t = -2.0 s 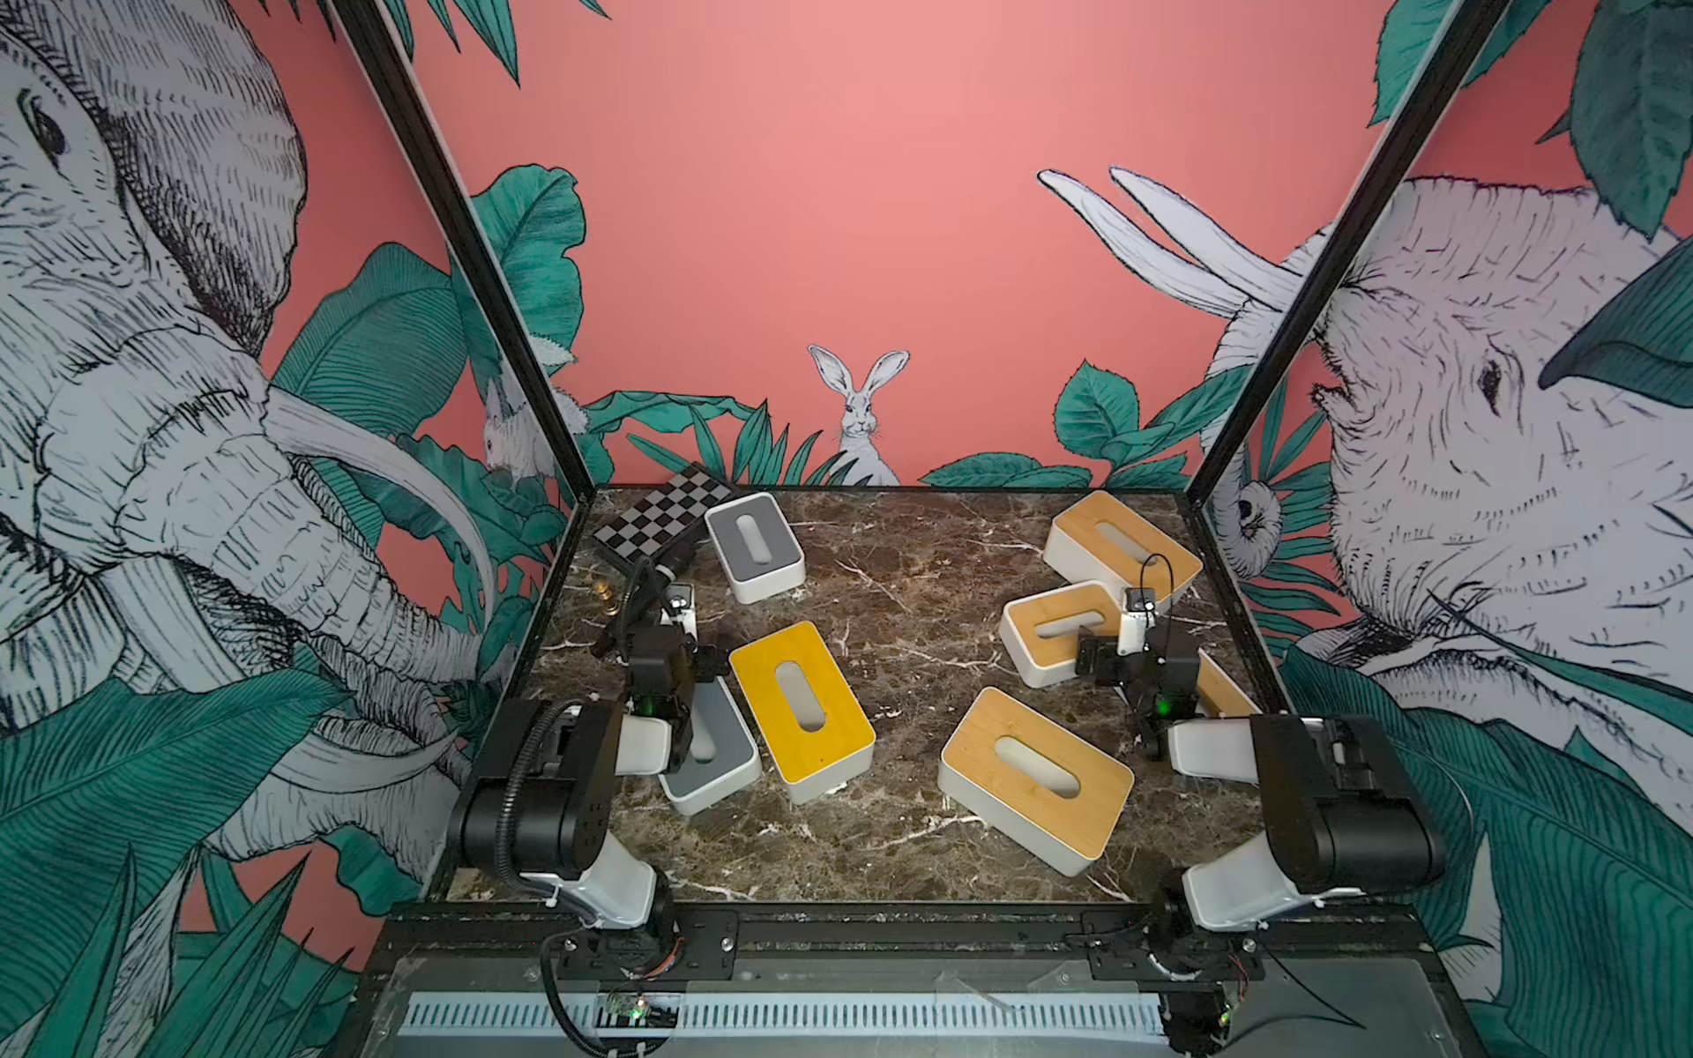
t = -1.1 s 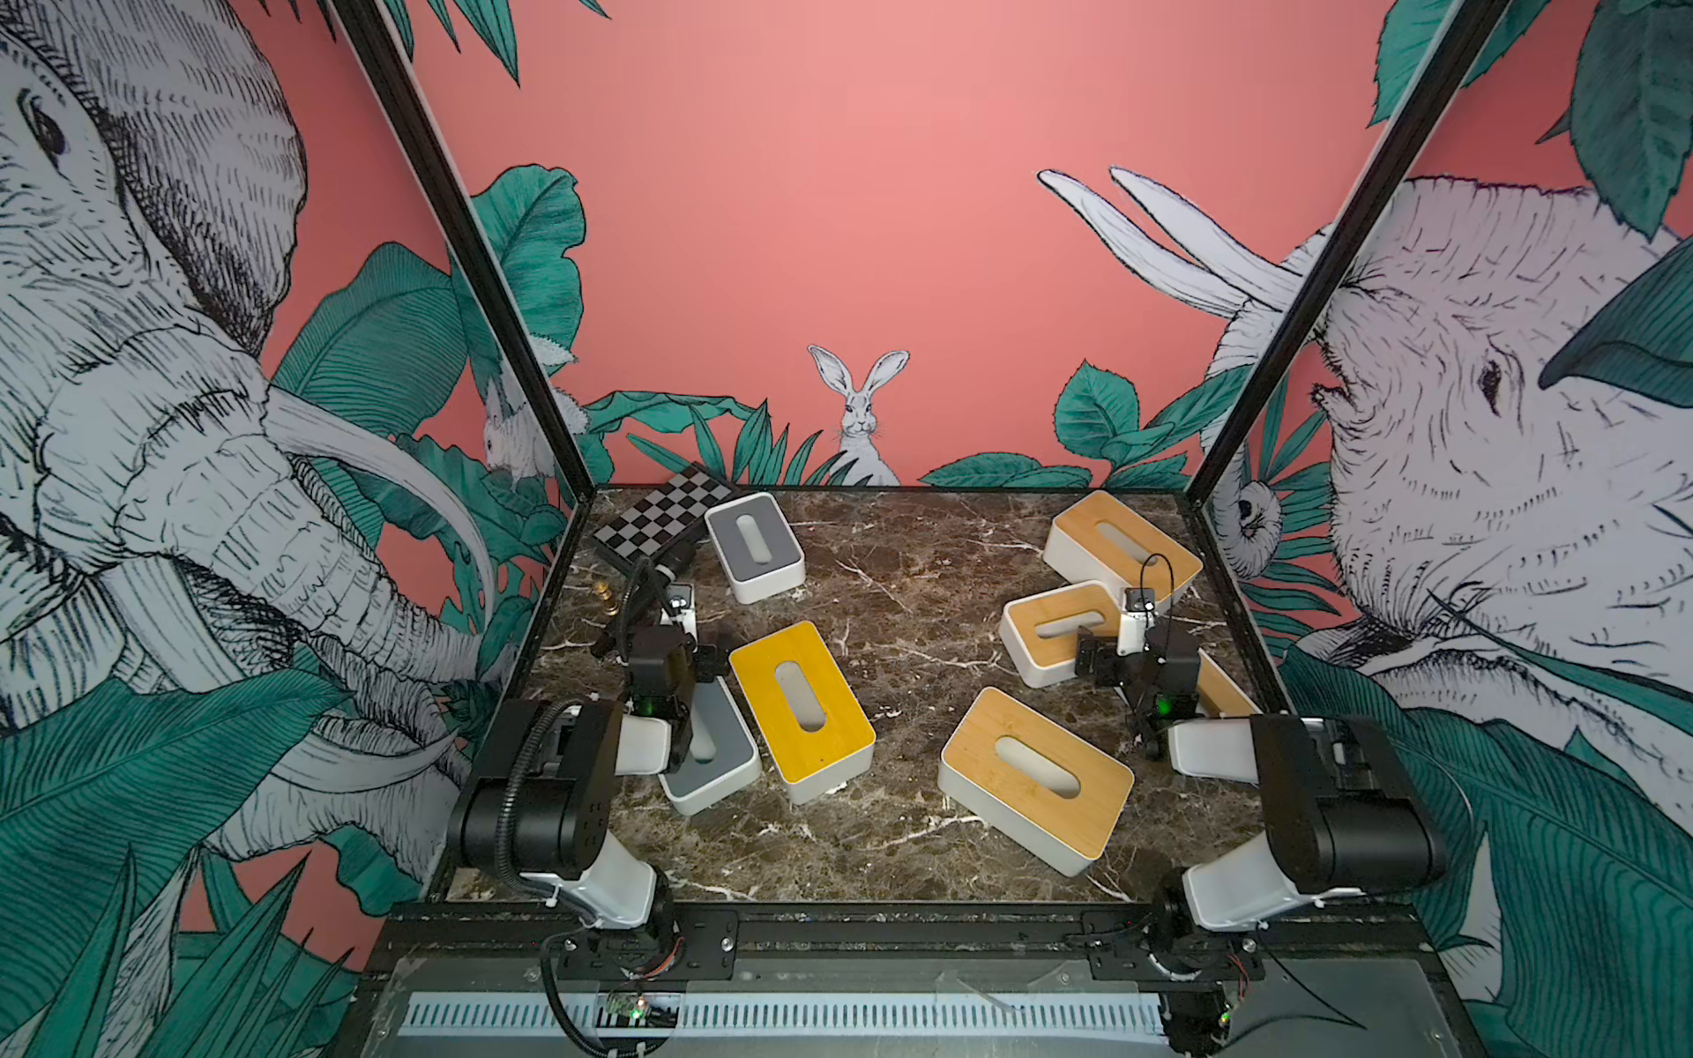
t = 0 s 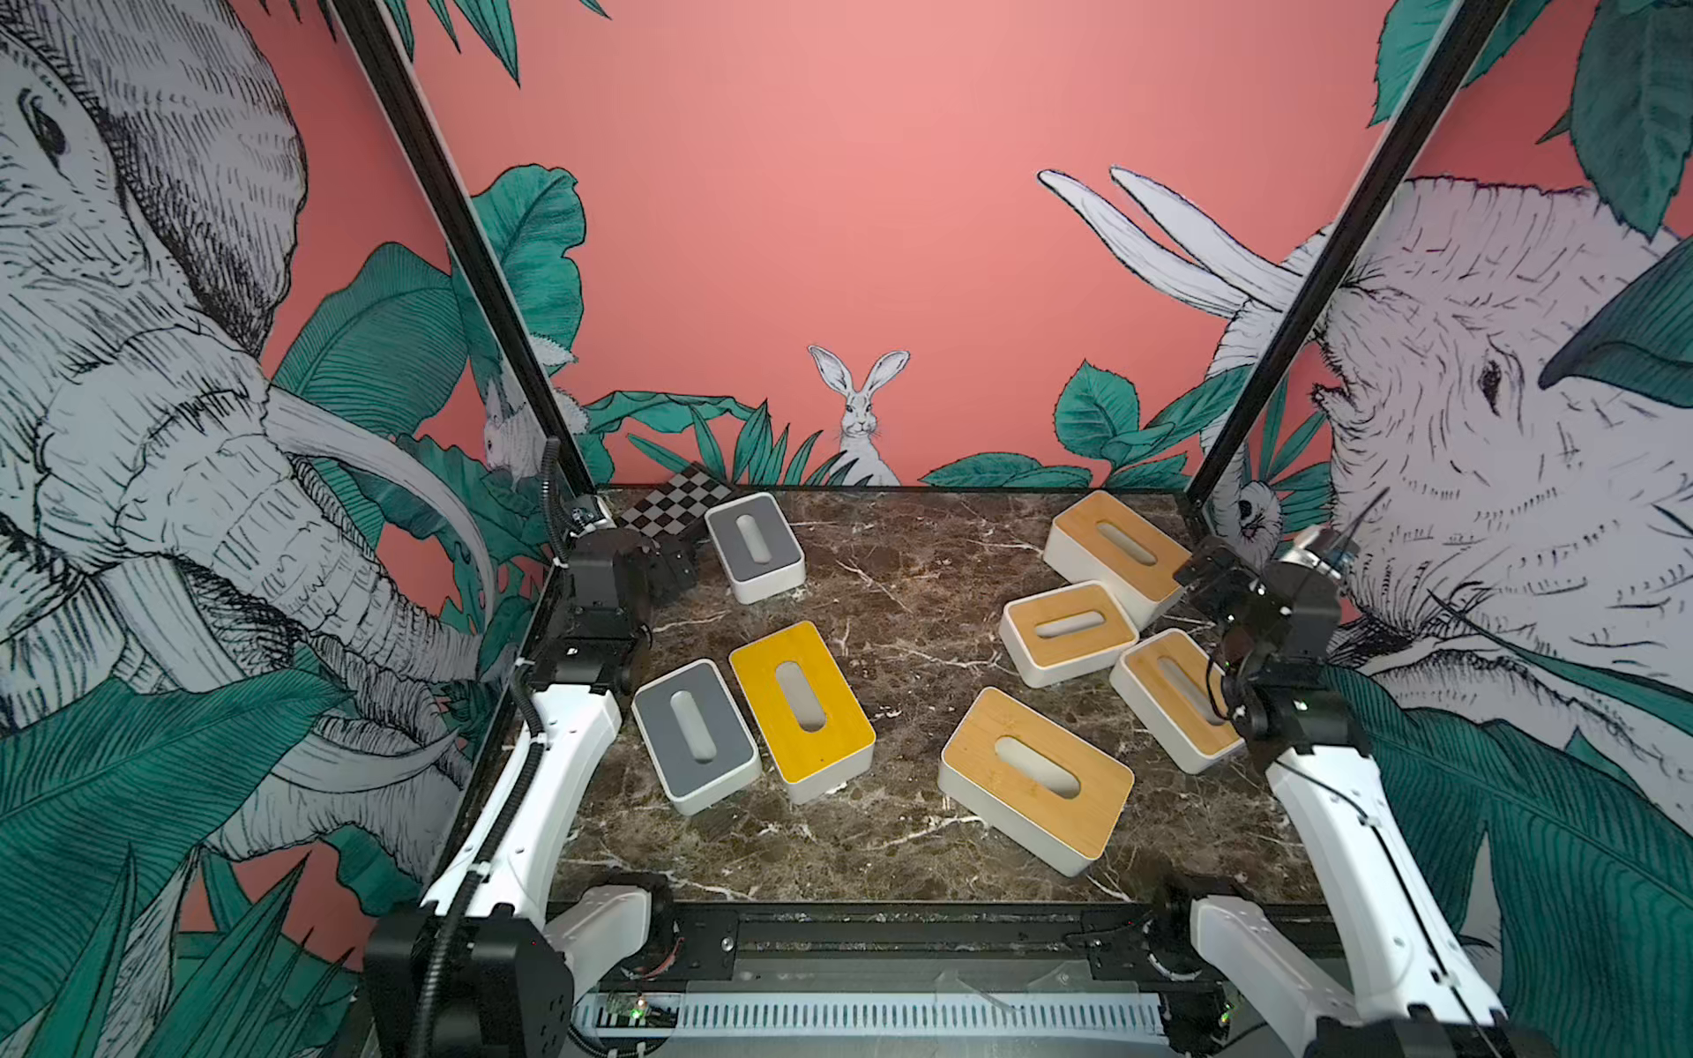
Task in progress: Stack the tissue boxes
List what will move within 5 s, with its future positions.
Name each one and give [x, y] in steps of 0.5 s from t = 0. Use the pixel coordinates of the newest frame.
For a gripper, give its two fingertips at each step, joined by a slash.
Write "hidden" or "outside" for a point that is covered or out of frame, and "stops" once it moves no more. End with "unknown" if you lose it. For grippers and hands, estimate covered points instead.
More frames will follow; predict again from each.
yellow-lidded tissue box: [801, 712] [801, 712] [801, 712] [808, 708] [838, 692] [857, 690] [857, 690] [857, 690] [868, 684] [883, 675] [897, 667]
robot's left gripper: [598, 571]/[669, 542] [713, 653]/[777, 631] [721, 688]/[777, 646] [742, 671]/[790, 626] [830, 612]/[875, 572] [817, 574]/[866, 533] [754, 722]/[769, 707] [773, 736]/[783, 725] [780, 730]/[790, 719] [795, 688]/[806, 678] [808, 669]/[819, 660]
robot's right gripper: [1205, 539]/[1267, 587] [1107, 602]/[1164, 641] [984, 630]/[1044, 642] [968, 628]/[1027, 637] [972, 627]/[1032, 635] [949, 624]/[1007, 626] [890, 621]/[939, 623] [882, 630]/[928, 632] [883, 648]/[928, 650] [906, 666]/[953, 668] [919, 675]/[970, 681]

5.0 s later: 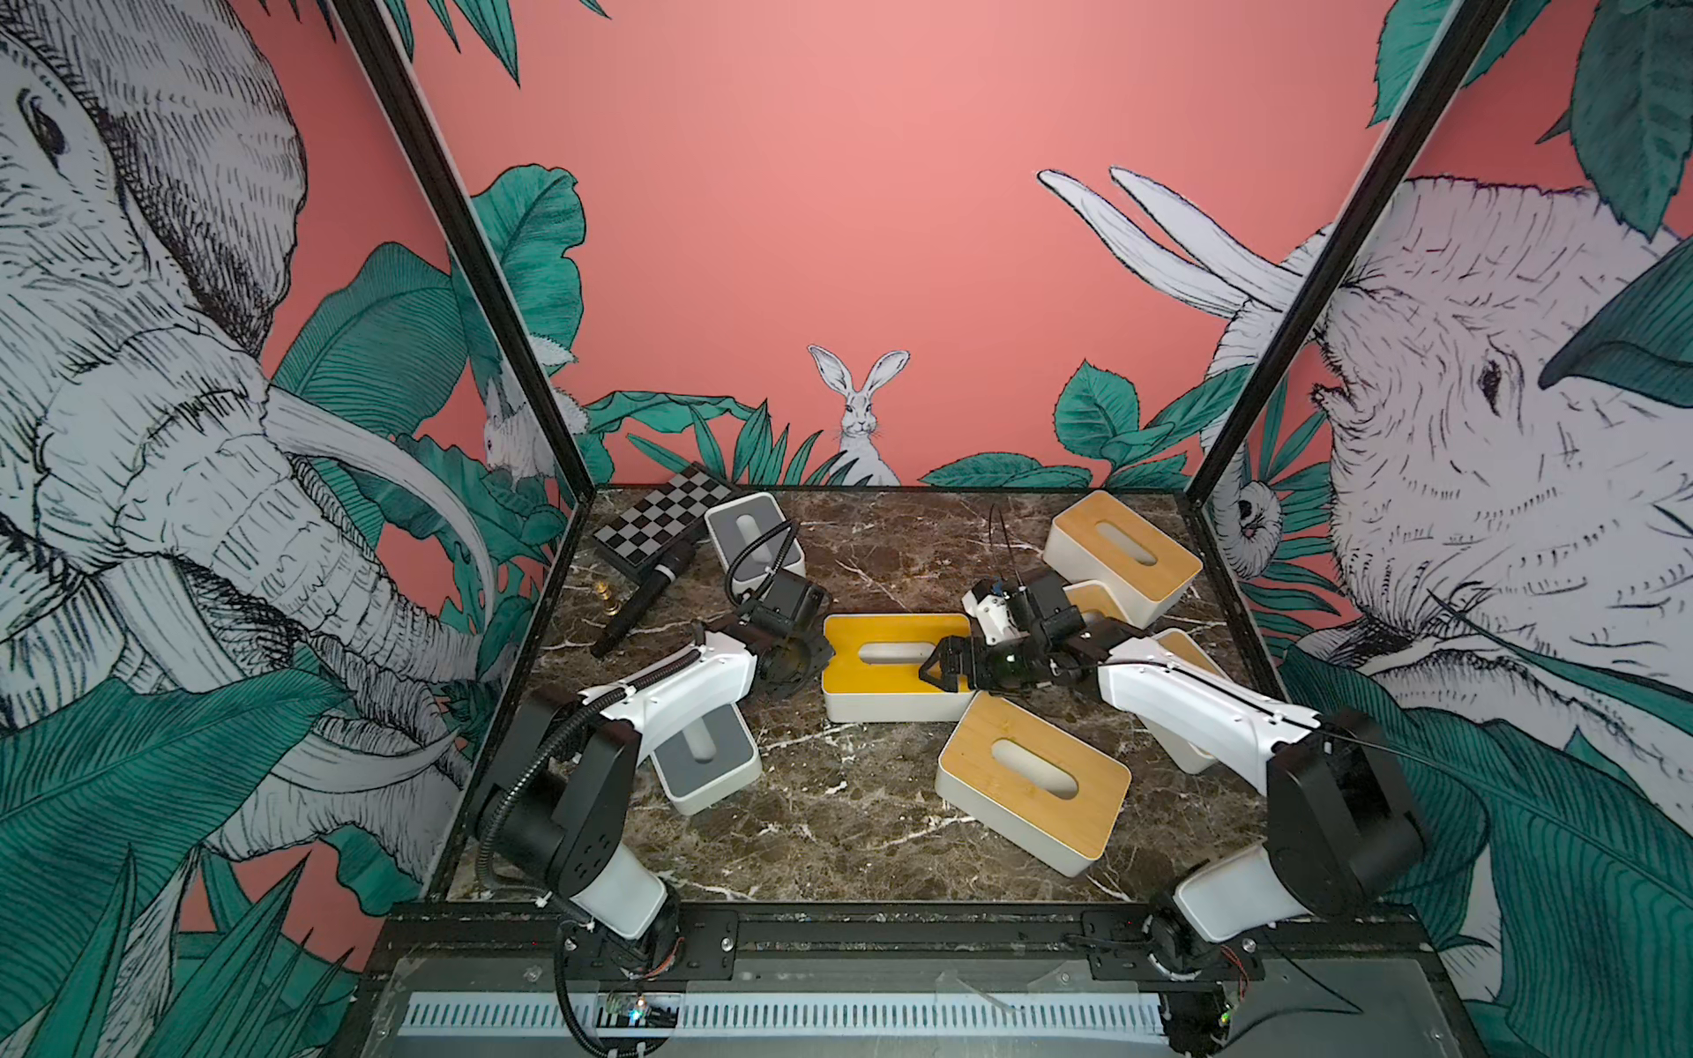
large wood-lidded tissue box: [1032, 783] [1032, 783] [1032, 783] [1032, 783] [1032, 783] [1032, 783] [1034, 783] [1042, 788] [1040, 765] [1013, 687] [983, 636]
robot's left gripper: [808, 669]/[819, 660] [807, 667]/[819, 656] [759, 620]/[797, 596] [746, 623]/[808, 600] [776, 614]/[834, 596] [807, 603]/[860, 608] [805, 612]/[859, 617] [798, 610]/[853, 614] [794, 609]/[850, 613] [786, 605]/[844, 609] [772, 600]/[833, 604]
robot's right gripper: [919, 675]/[970, 681] [923, 657]/[976, 663] [988, 619]/[1051, 630] [1090, 732]/[1166, 765] [1086, 785]/[1156, 829] [1078, 791]/[1134, 829] [1078, 794]/[1121, 823] [1085, 799]/[1123, 821] [1096, 784]/[1136, 799] [1077, 703]/[1117, 709] [1011, 610]/[1048, 614]

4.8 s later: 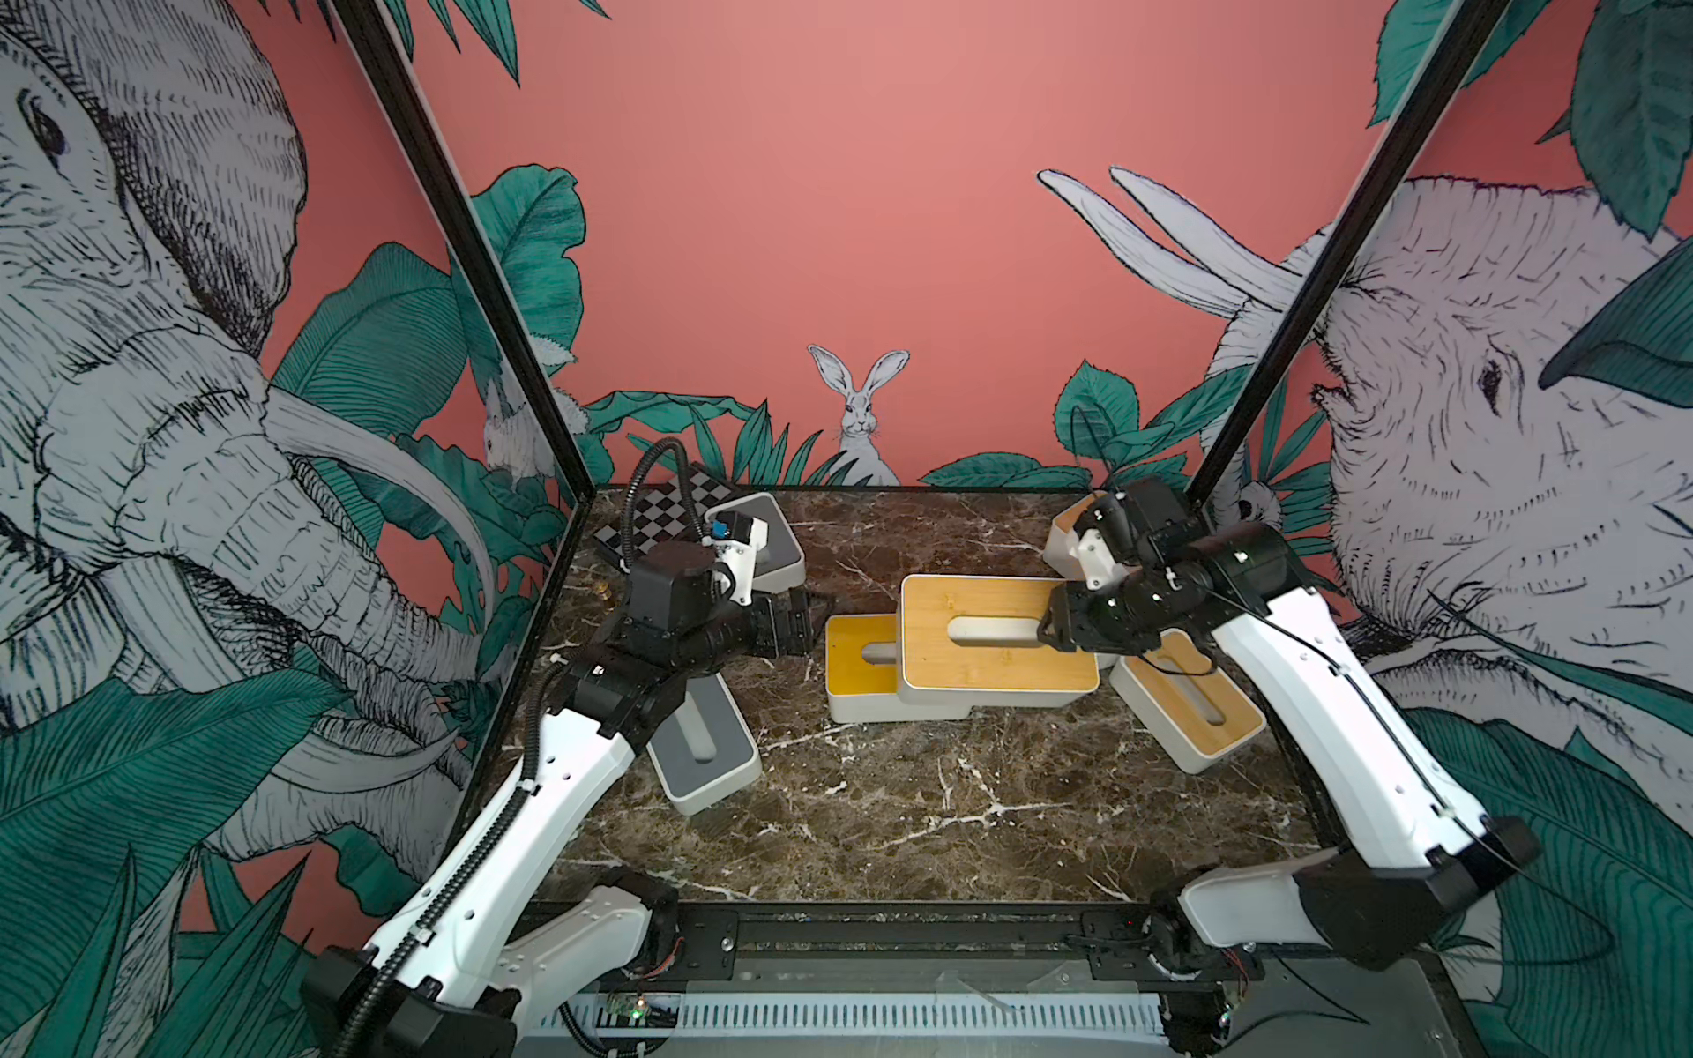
large wood-lidded tissue box: [997, 640] [961, 630] [925, 620] [910, 624] stops
robot's left gripper: [774, 598]/[834, 602] [772, 605]/[832, 607] [776, 614]/[834, 614] [774, 620]/[832, 618] [770, 619]/[829, 617] [769, 618]/[828, 616] [769, 618]/[822, 604] [807, 608]/[855, 588] [831, 607]/[878, 588] stops
robot's right gripper: [1041, 634]/[1079, 638] [981, 598]/[1015, 601] [951, 602]/[985, 605] [948, 611]/[983, 613] [944, 614]/[980, 616] [931, 598]/[996, 604] [972, 566]/[1035, 583] [942, 572]/[995, 594] [933, 587]/[983, 611] stops

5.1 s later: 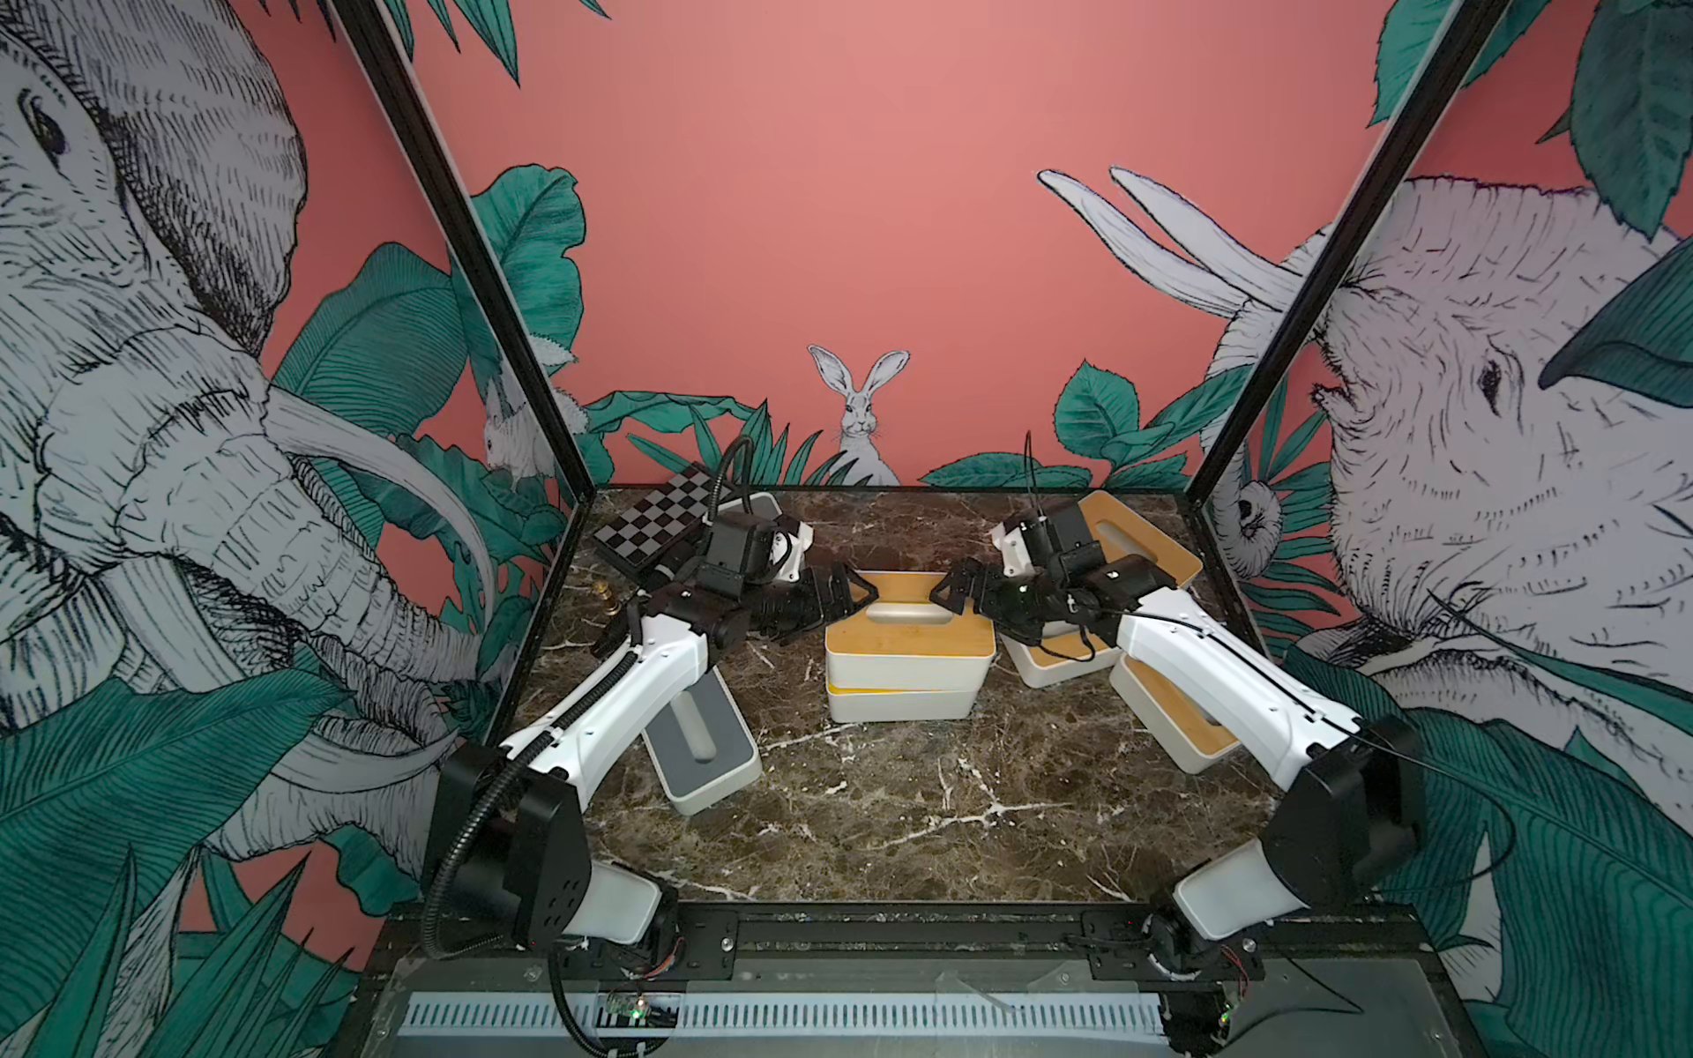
large wood-lidded tissue box: [1122, 558] [1122, 558] [1122, 558] [1122, 558] [1122, 558] [1122, 558] [1122, 558] [1121, 558] [1119, 558] [1128, 539] [1128, 522]
robot's left gripper: [832, 617]/[879, 595] [829, 615]/[877, 594] [828, 630]/[875, 605] [815, 625]/[864, 601] [732, 577]/[793, 564] [716, 595]/[781, 600] [726, 597]/[789, 609] stops
robot's right gripper: [930, 596]/[983, 621] [928, 597]/[981, 622] [926, 594]/[979, 619] [945, 586]/[998, 614] [1113, 541]/[1168, 588] [1161, 547]/[1203, 594] [1153, 545]/[1186, 583] [1150, 564]/[1178, 594] [1153, 564]/[1177, 589] [1166, 549]/[1191, 573] [1169, 526]/[1194, 552]

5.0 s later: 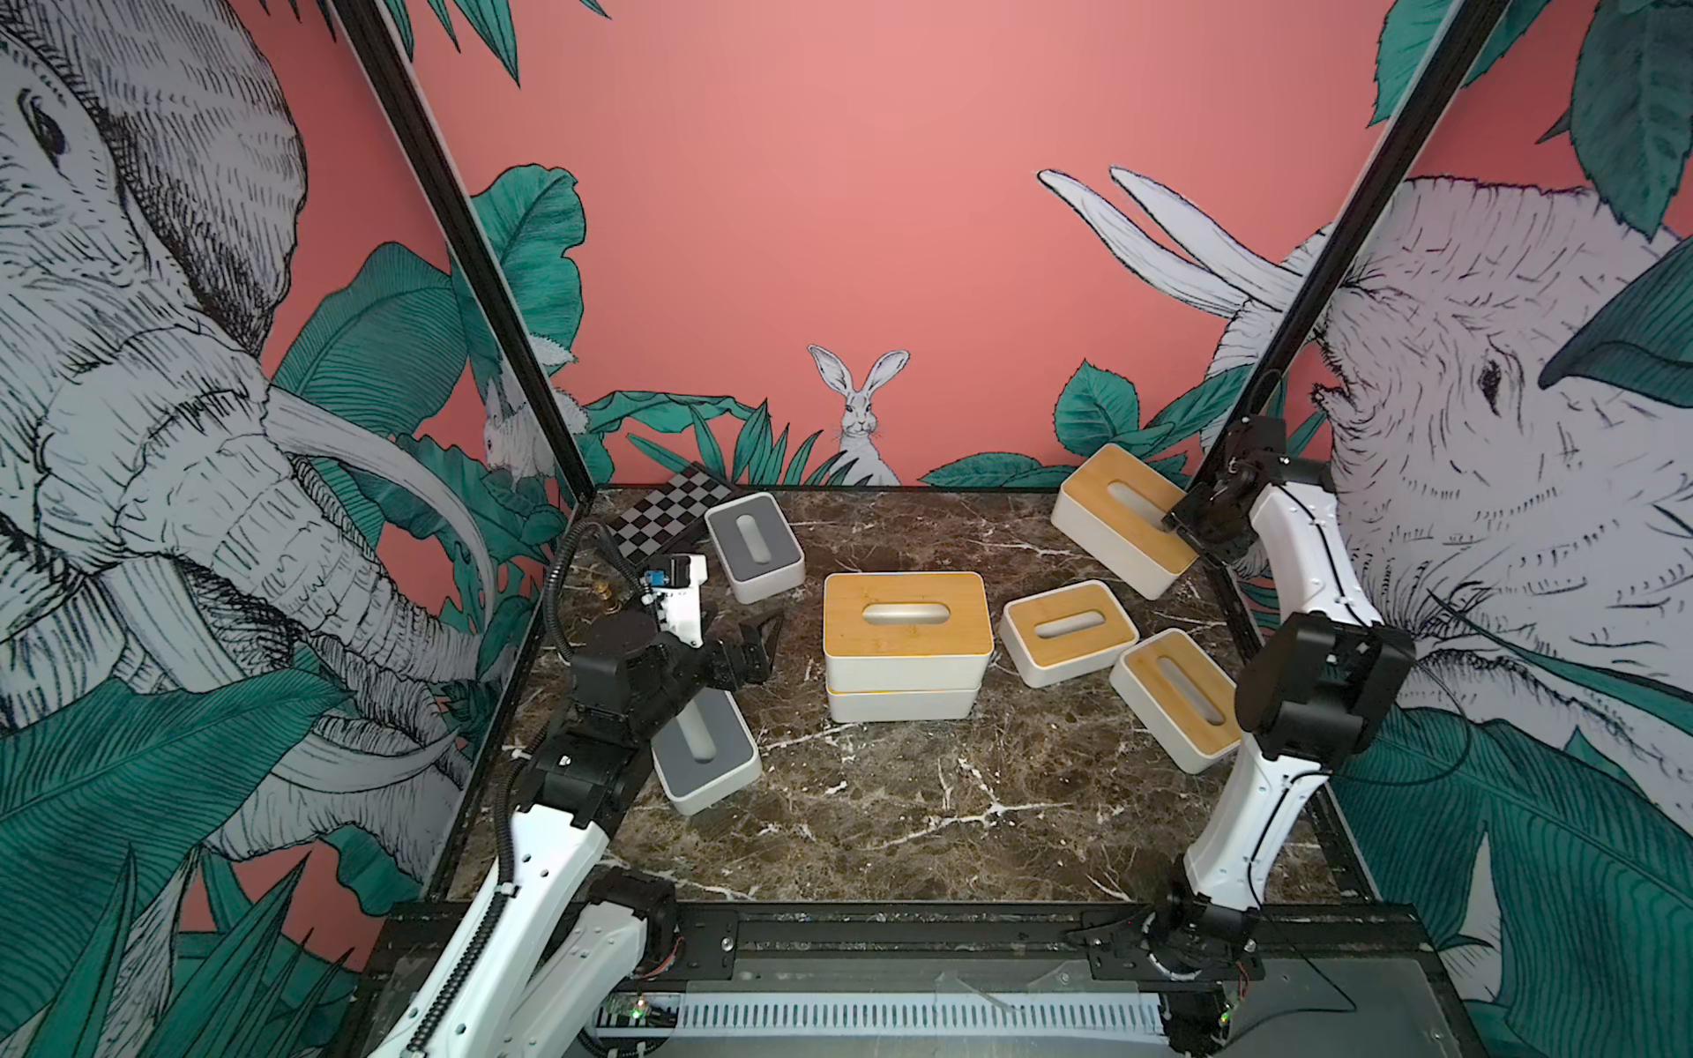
large wood-lidded tissue box: [1130, 521] [1108, 532] [1100, 518] [1062, 518] [1006, 535] [936, 557] [920, 562] [916, 576] stops
robot's right gripper: [1170, 528]/[1195, 553] [1150, 545]/[1173, 573] [1144, 542]/[1166, 573] [1119, 532]/[1147, 560] [1063, 540]/[1100, 556] [980, 546]/[1018, 554] [960, 552]/[998, 559] [960, 566]/[998, 572] [959, 567]/[997, 574] [948, 553]/[1001, 564] [971, 525]/[1040, 543]

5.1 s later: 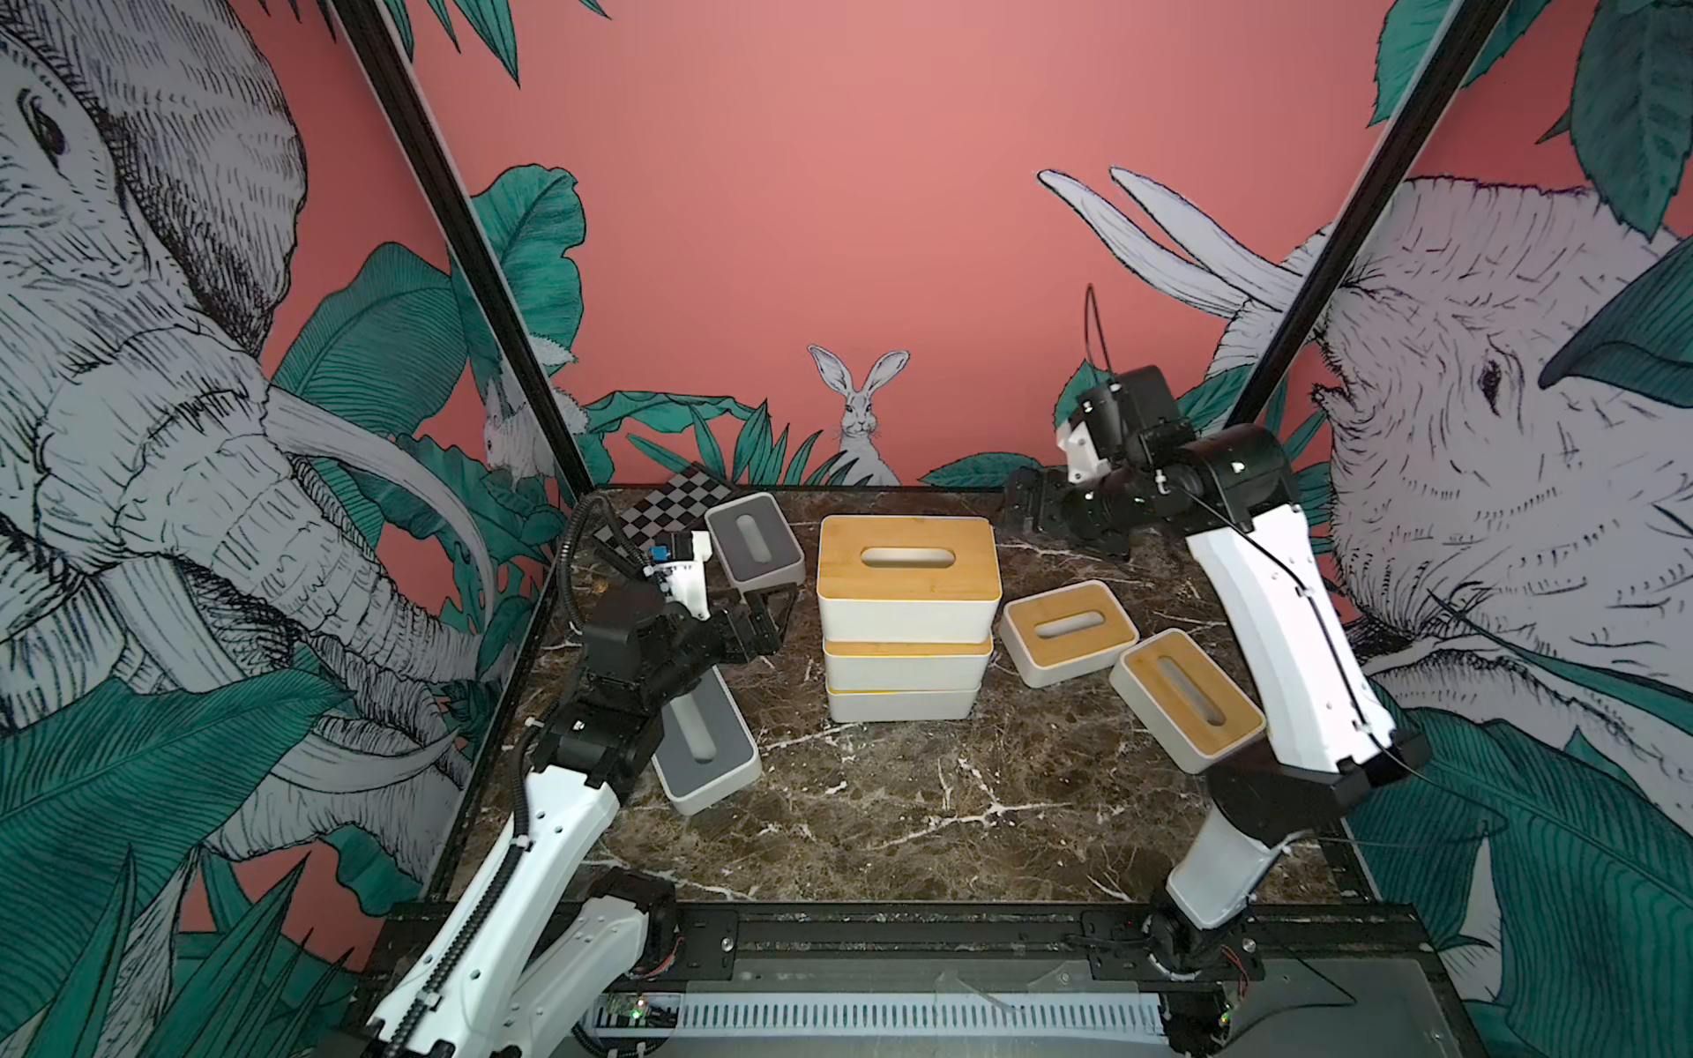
robot's left gripper: [741, 593]/[795, 589] [788, 535]/[835, 523] [822, 551]/[867, 538] [824, 556]/[869, 541] [824, 562]/[868, 546] [826, 562]/[870, 545] [828, 565]/[872, 548] [822, 569]/[867, 552] [782, 574]/[833, 556] [630, 690]/[697, 649] [635, 755]/[684, 715]
robot's right gripper: [993, 518]/[1065, 540] [972, 514]/[1025, 546] [953, 531]/[1000, 567] [948, 531]/[993, 567] [946, 533]/[990, 570] [947, 533]/[992, 570] [948, 539]/[993, 577] [942, 542]/[988, 579] [965, 535]/[1015, 570] [1028, 569]/[1085, 600] [1030, 621]/[1084, 646]

